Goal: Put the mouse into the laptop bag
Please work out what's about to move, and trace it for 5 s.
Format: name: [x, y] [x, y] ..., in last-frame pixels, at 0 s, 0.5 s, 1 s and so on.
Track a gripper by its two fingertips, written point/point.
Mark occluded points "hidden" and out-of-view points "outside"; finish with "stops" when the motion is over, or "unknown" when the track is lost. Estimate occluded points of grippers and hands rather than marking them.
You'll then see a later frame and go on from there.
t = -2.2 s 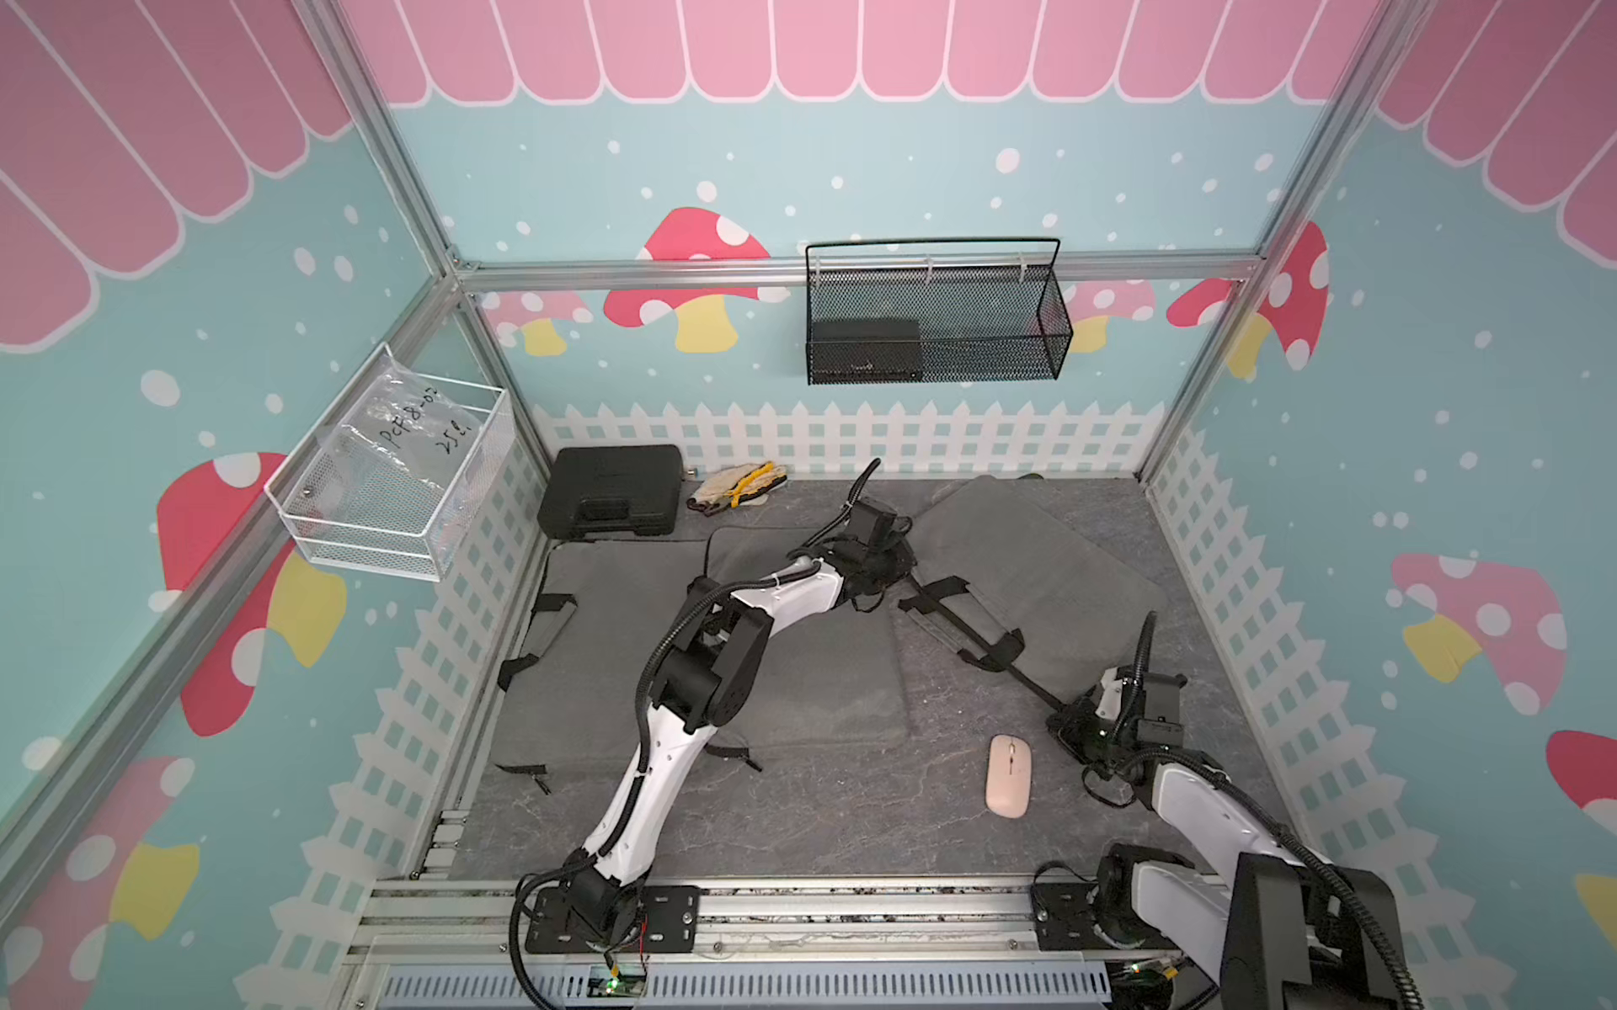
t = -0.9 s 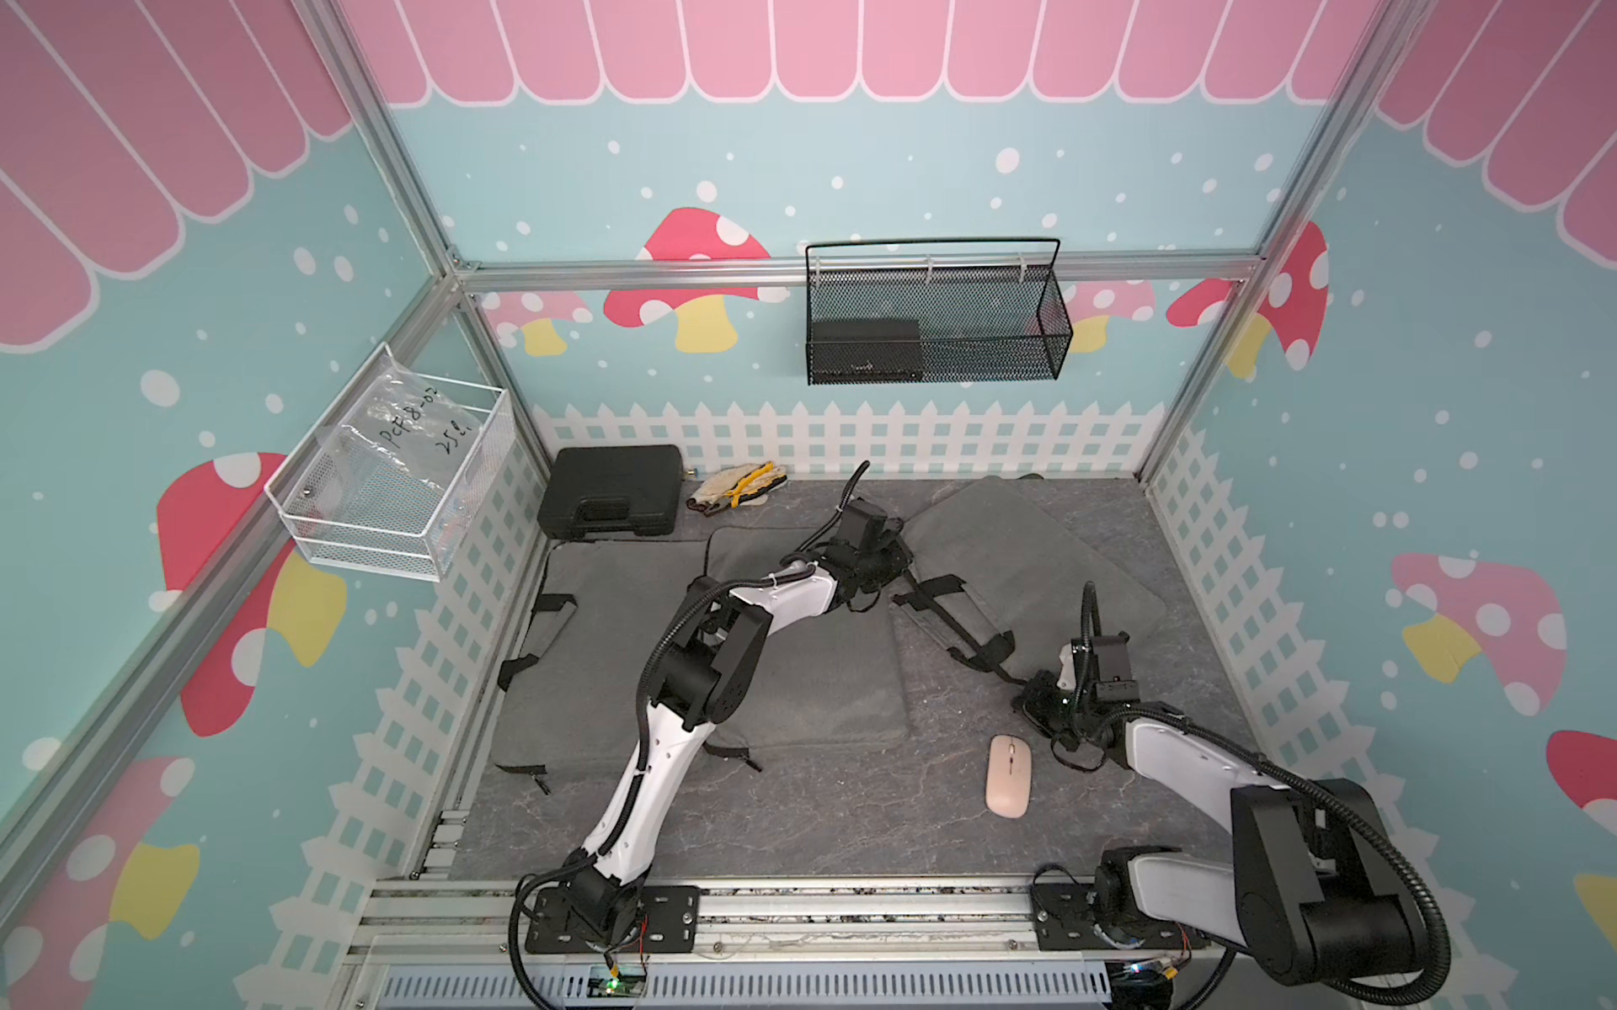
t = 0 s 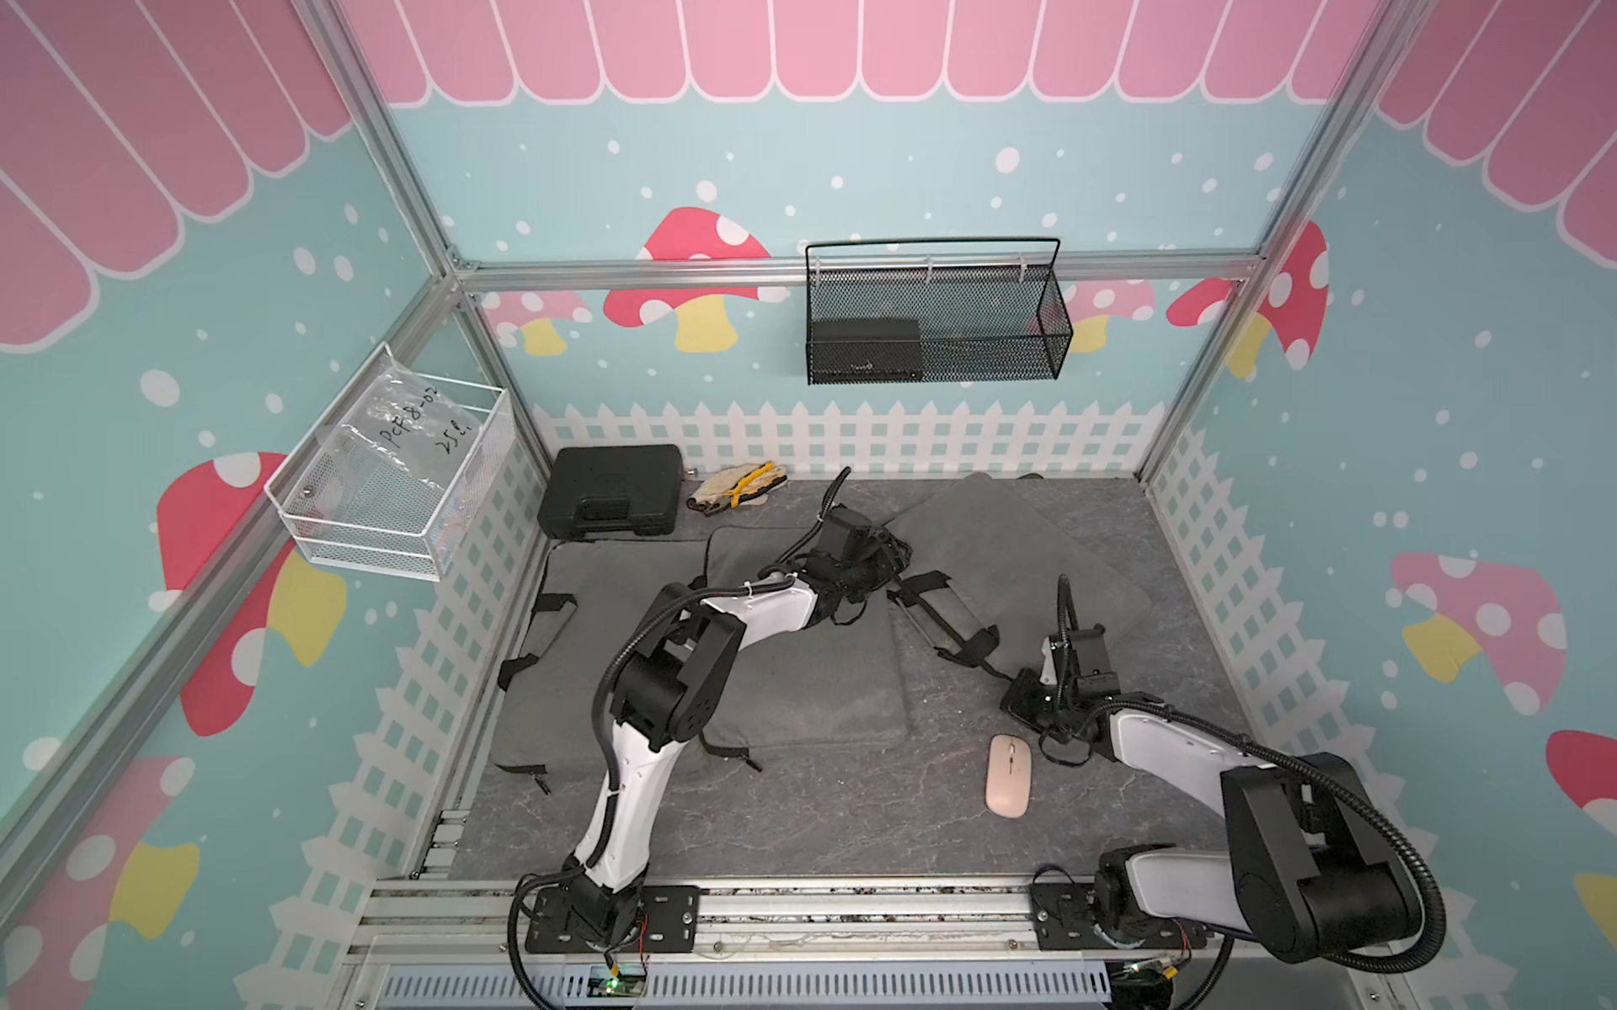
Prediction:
grey laptop bag: [1018, 578] [1041, 583] [1038, 583] [1040, 584] [1045, 592] [1049, 603] [1053, 609] [1056, 614] [1067, 618] [1077, 622] [1084, 627]
robot's left gripper: [884, 571]/[911, 550] [935, 640]/[970, 620] [959, 614]/[959, 614] [961, 616]/[961, 616] [955, 632]/[977, 621] [902, 584]/[931, 563] [934, 585]/[941, 581] [938, 587]/[944, 583] [925, 622]/[937, 616] [924, 630]/[955, 617] [967, 615]/[984, 607]
robot's right gripper: [1007, 701]/[1007, 701] [1061, 702]/[1061, 703] [1026, 707]/[1027, 707] [995, 681]/[996, 682] [993, 675]/[993, 675] [1044, 694]/[1045, 695] [1016, 692]/[1016, 692] [944, 659]/[944, 659] [946, 674]/[946, 674] [1009, 702]/[1009, 702] [1011, 698]/[1011, 699]

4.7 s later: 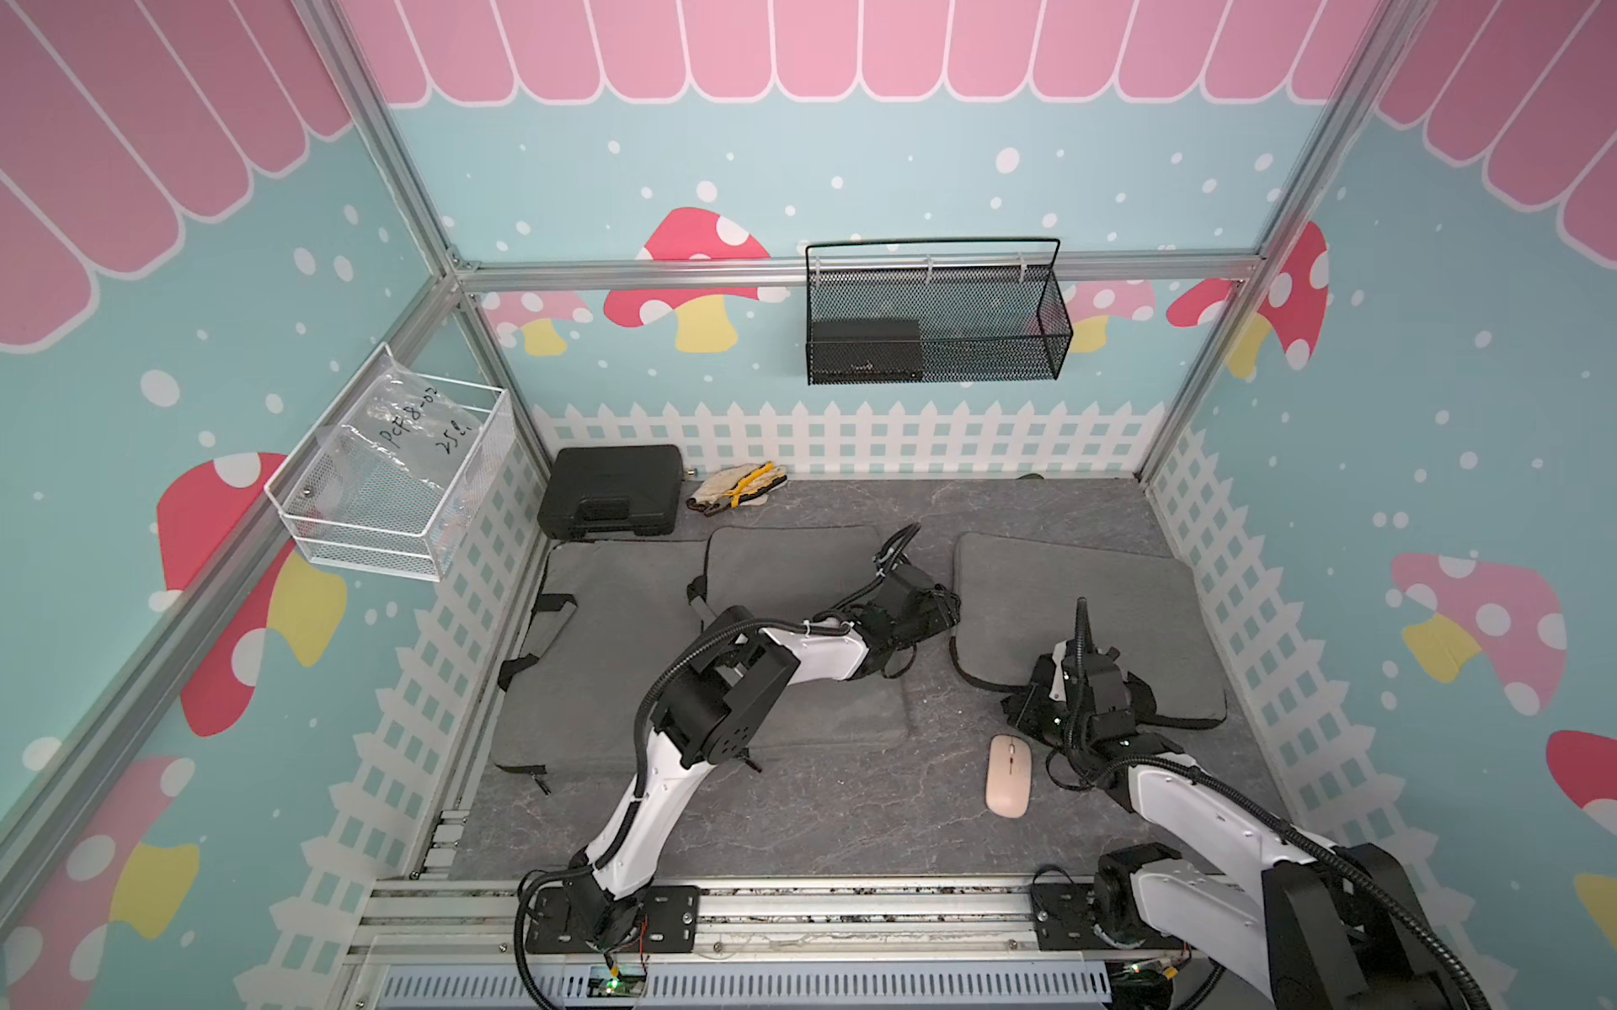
robot's left gripper: [931, 615]/[960, 601] [982, 610]/[983, 610] [981, 612]/[984, 611] [955, 631]/[958, 630] [941, 636]/[970, 625] [978, 626]/[992, 623] [985, 626]/[985, 626] [976, 626]/[978, 626] [925, 630]/[954, 621] [978, 617]/[978, 617] [971, 615]/[971, 615]
robot's right gripper: [1013, 702]/[1013, 702] [1002, 703]/[1002, 703] [945, 681]/[946, 681] [942, 697]/[943, 697] [996, 699]/[996, 699] [992, 698]/[992, 698] [964, 696]/[964, 696] [952, 683]/[952, 684] [976, 718]/[976, 718] [966, 714]/[966, 714] [942, 697]/[942, 697]

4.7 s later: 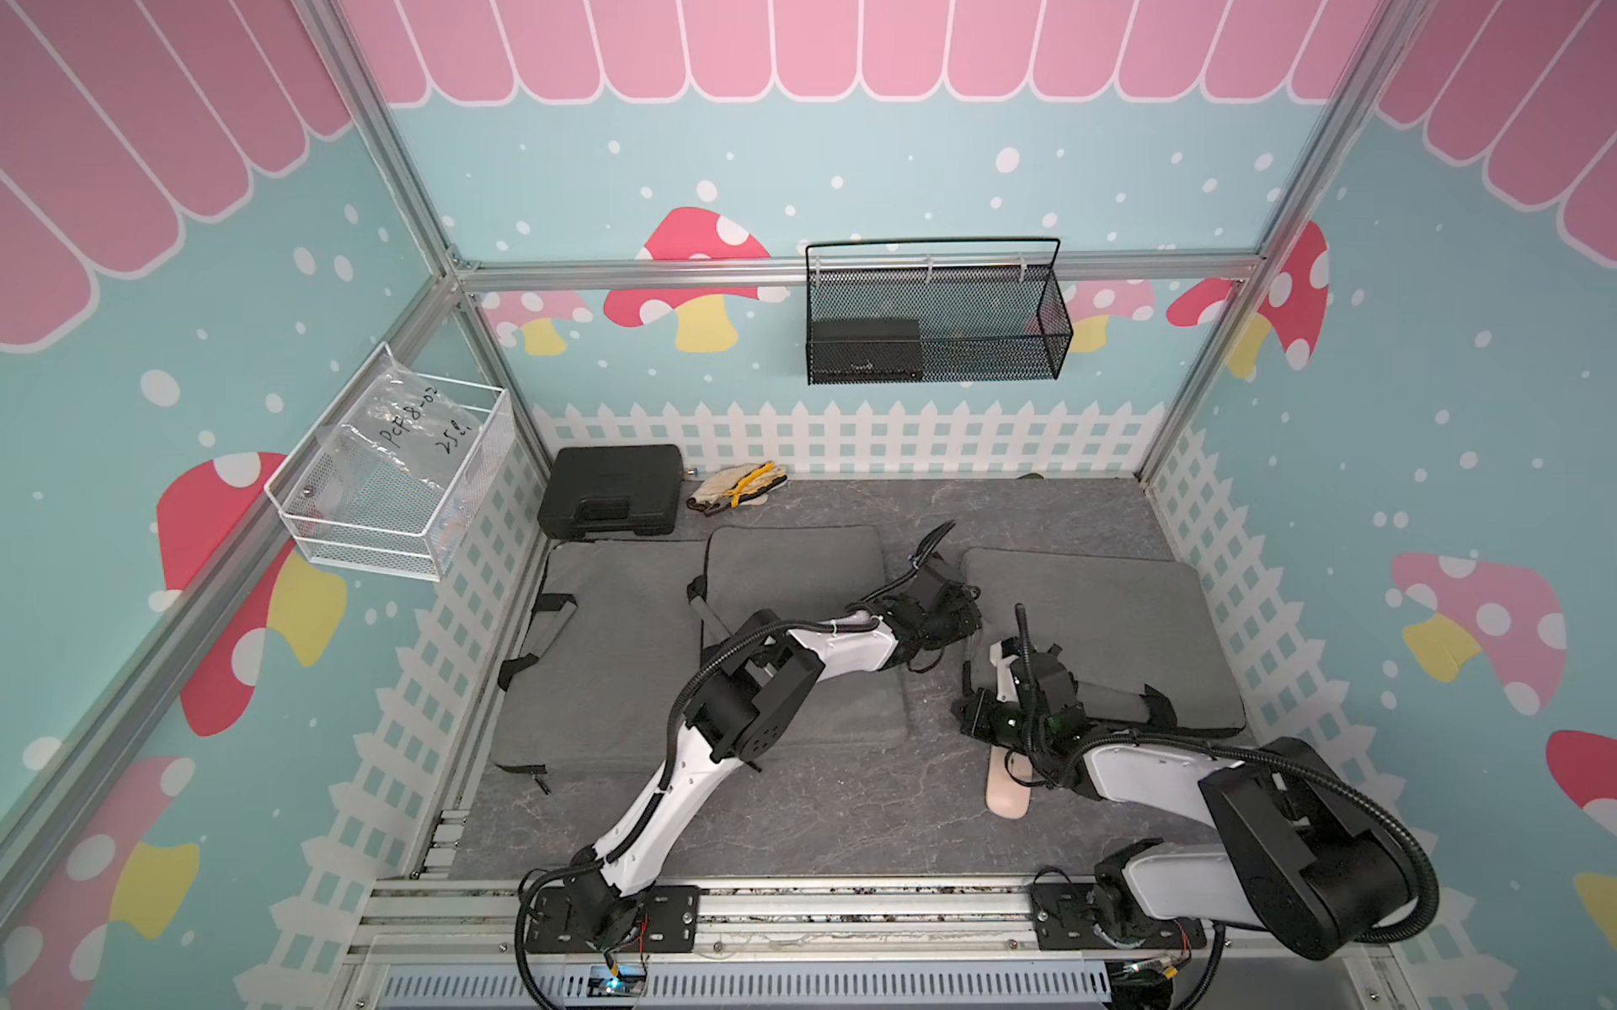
grey laptop bag: [1096, 636] [1090, 619] [1083, 602] [1074, 596] [1064, 593] [1051, 589] [1028, 581] stops
robot's left gripper: [977, 617]/[978, 617] [959, 618]/[960, 618] [935, 640]/[962, 630] [966, 613]/[993, 601] [977, 607]/[978, 607] [948, 600]/[950, 599] [935, 608]/[936, 607] [903, 627]/[936, 616] [824, 580]/[872, 565] [811, 590]/[859, 576] [808, 594]/[856, 580]
robot's right gripper: [954, 708]/[954, 709] [945, 694]/[945, 695] [996, 699]/[996, 699] [1004, 707]/[1004, 707] [981, 700]/[981, 700] [962, 686]/[962, 686] [983, 680]/[983, 680] [982, 669]/[1019, 687] [980, 737]/[1032, 756] [969, 759]/[1021, 772] [975, 770]/[1015, 778]

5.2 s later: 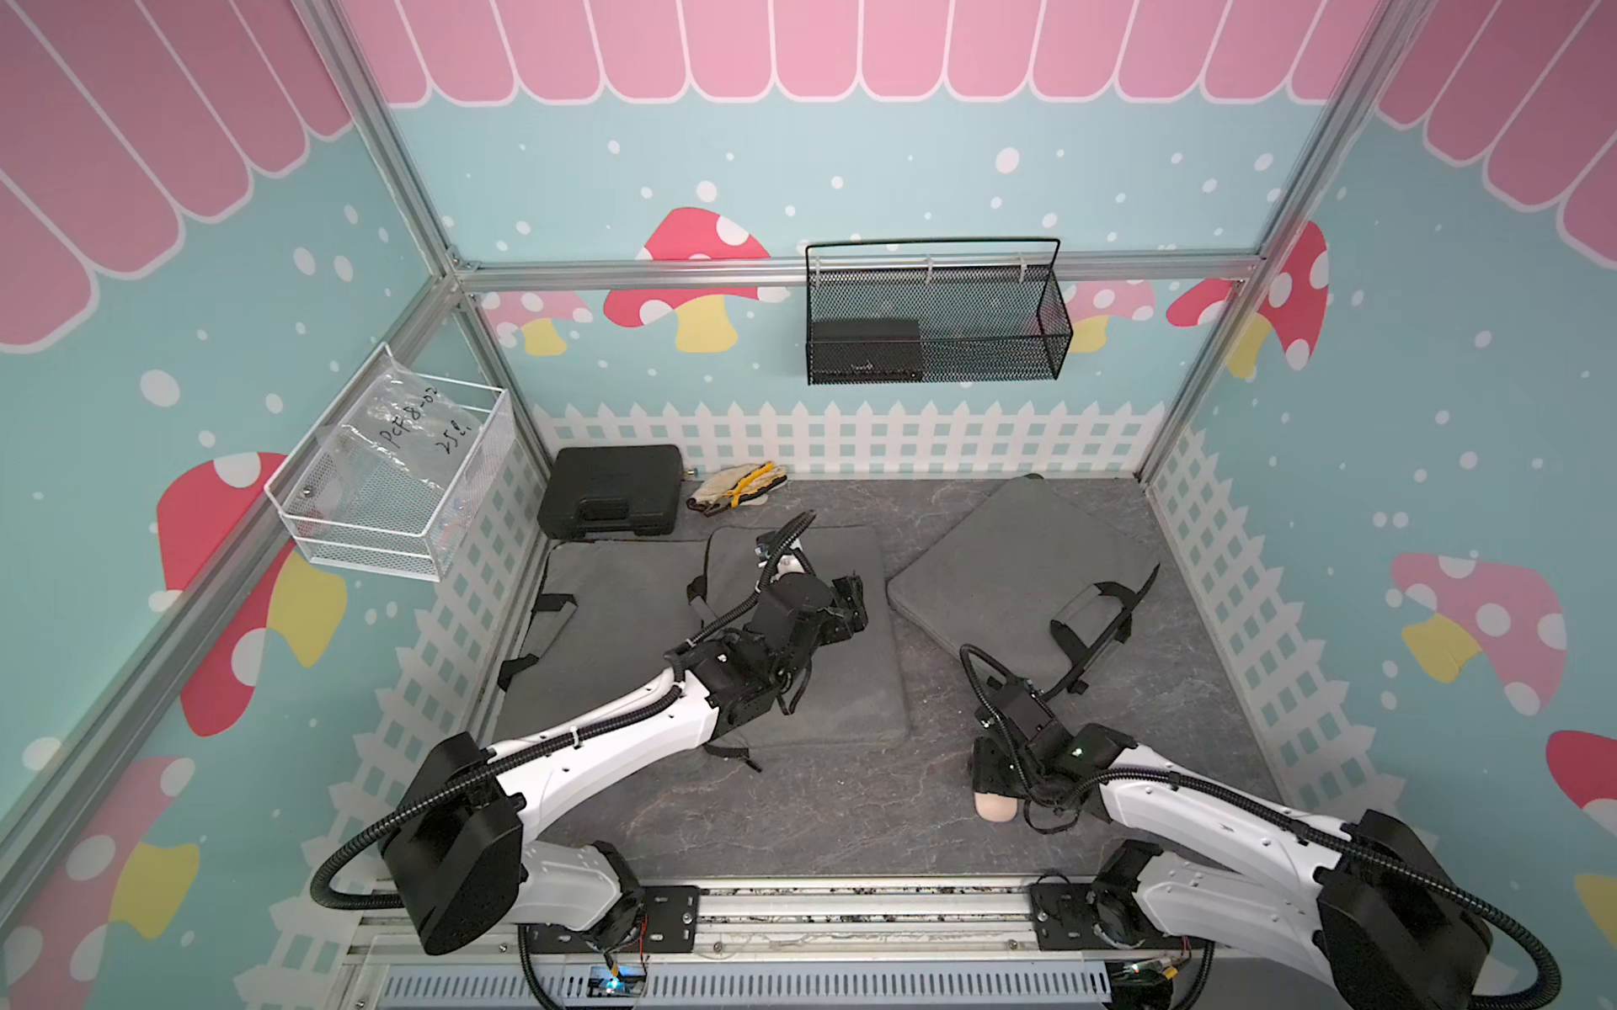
pink computer mouse: [995, 780] [1063, 721] [1139, 683] [1163, 668] [1151, 662] [1143, 660] [1128, 635] [1108, 598] [1094, 596] hidden hidden
robot's left gripper: [812, 594]/[860, 581] [860, 599]/[906, 595] [1005, 607]/[1053, 616] [1044, 623]/[1096, 639] [1053, 631]/[1073, 638] [1052, 624]/[1052, 624] [1065, 555]/[1065, 555] [1064, 556]/[1064, 556] [1063, 553]/[1063, 553] [1028, 573]/[1053, 573] [931, 615]/[979, 609]
robot's right gripper: [973, 768]/[1009, 774] [1011, 700]/[1045, 714] [1144, 659]/[1172, 687] [1160, 640]/[1184, 668] [1146, 640]/[1169, 666] [1137, 640]/[1158, 666] [1135, 630]/[1153, 657] [1101, 568]/[1116, 592] [1092, 561]/[1115, 597] [1120, 567]/[1149, 606] [1013, 584]/[1051, 607]

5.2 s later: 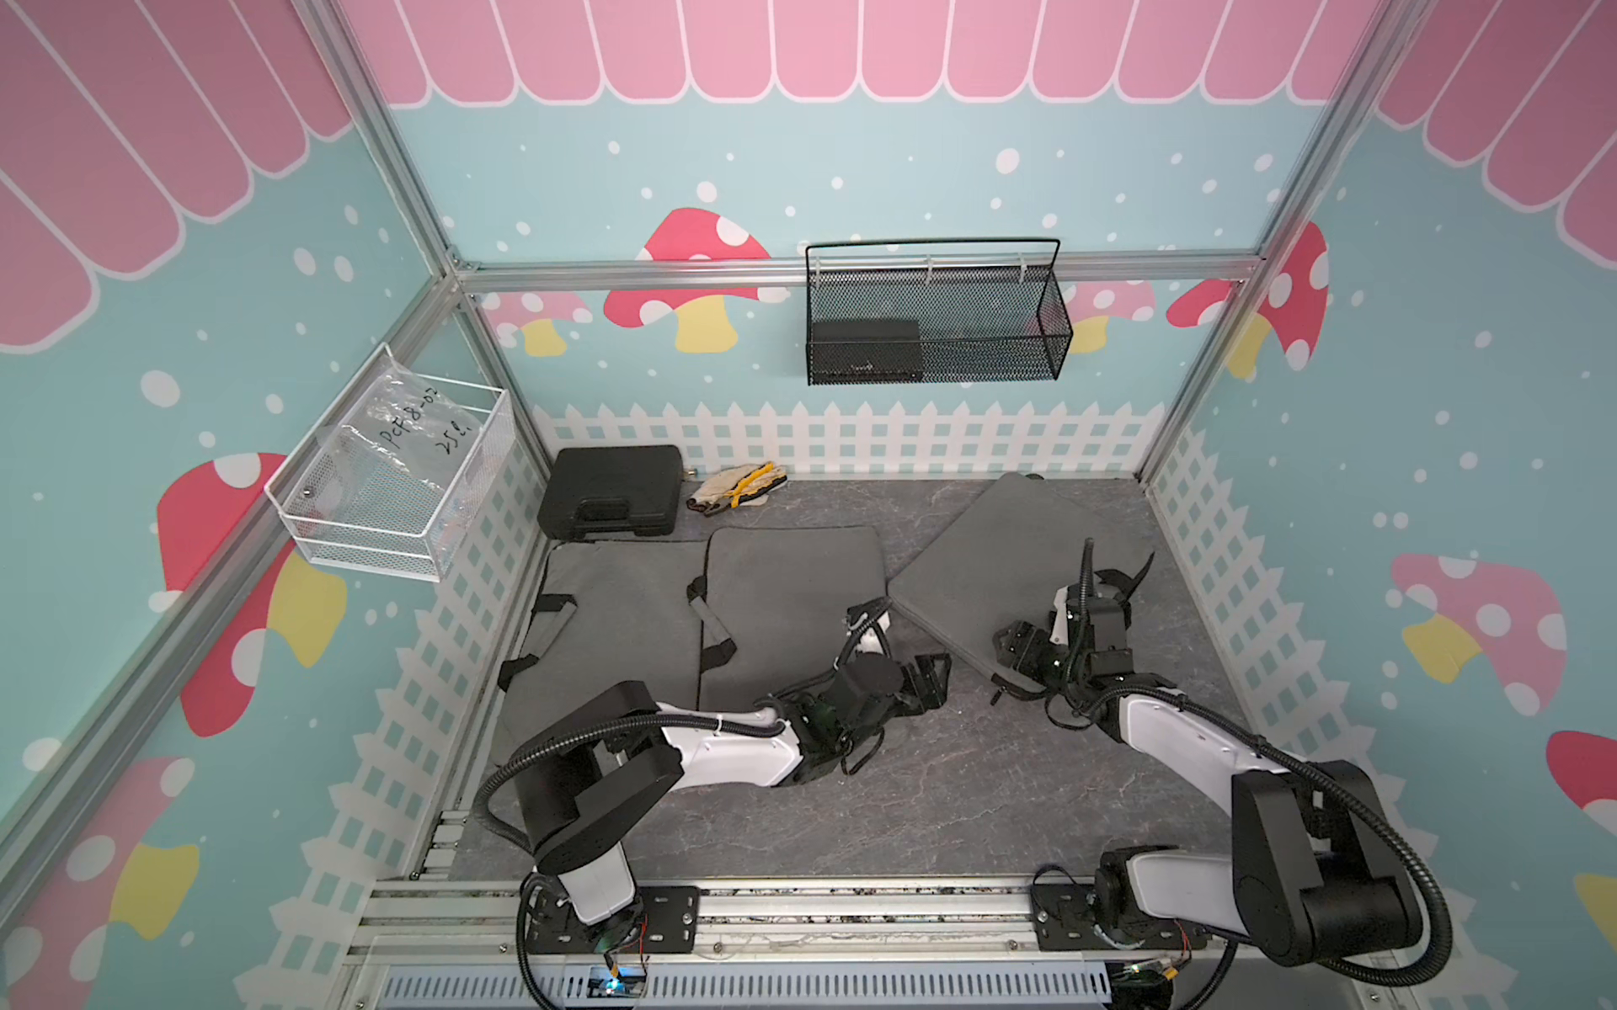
robot's left gripper: [905, 663]/[951, 657] [920, 681]/[967, 677] [909, 675]/[958, 670] [872, 675]/[919, 667] [858, 670]/[903, 658] [862, 677]/[906, 664] [925, 679]/[964, 661] [962, 667]/[973, 660] [960, 640]/[961, 639] [937, 631]/[962, 618] [949, 684]/[978, 667]
robot's right gripper: [997, 635]/[1036, 657] [979, 637]/[1017, 656] [974, 653]/[1015, 669] [974, 708]/[1011, 720] [973, 689]/[992, 695] [981, 691]/[981, 691] [973, 698]/[974, 698] [962, 700]/[962, 700] [983, 700]/[984, 700] [976, 690]/[976, 691] [973, 682]/[974, 682]

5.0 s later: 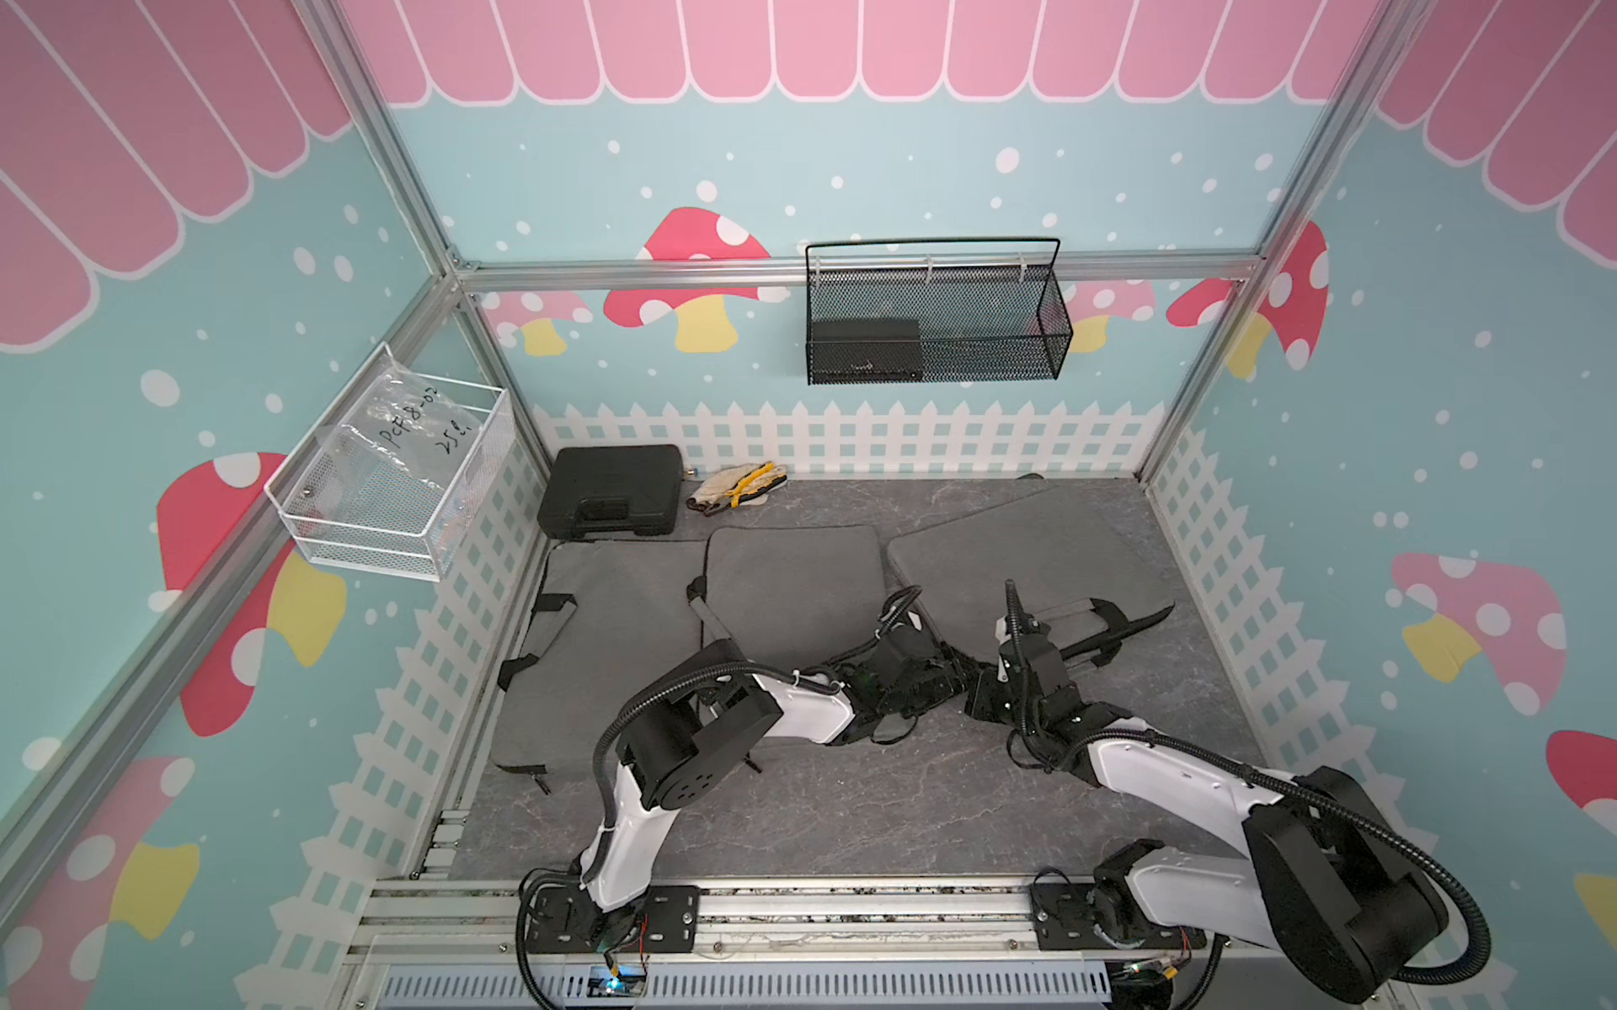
grey laptop bag: [1023, 581] [1023, 581] [1017, 579] [999, 568] [943, 541] [939, 535] stops
robot's left gripper: [949, 684]/[978, 667] [965, 657]/[971, 654] [950, 641]/[951, 641] [919, 615]/[920, 614] [839, 552]/[839, 552] [846, 570]/[884, 546] [842, 591]/[886, 567] [835, 595]/[879, 571] [837, 593]/[879, 568] [841, 594]/[882, 569] [850, 605]/[891, 580]
robot's right gripper: [973, 682]/[974, 682] [973, 696]/[973, 696] [990, 684]/[990, 684] [1029, 665]/[1029, 666] [1108, 688]/[1108, 688] [1014, 629]/[1034, 638] [965, 607]/[986, 612] [952, 612]/[974, 617] [948, 614]/[969, 619] [948, 607]/[965, 610] [954, 606]/[955, 606]

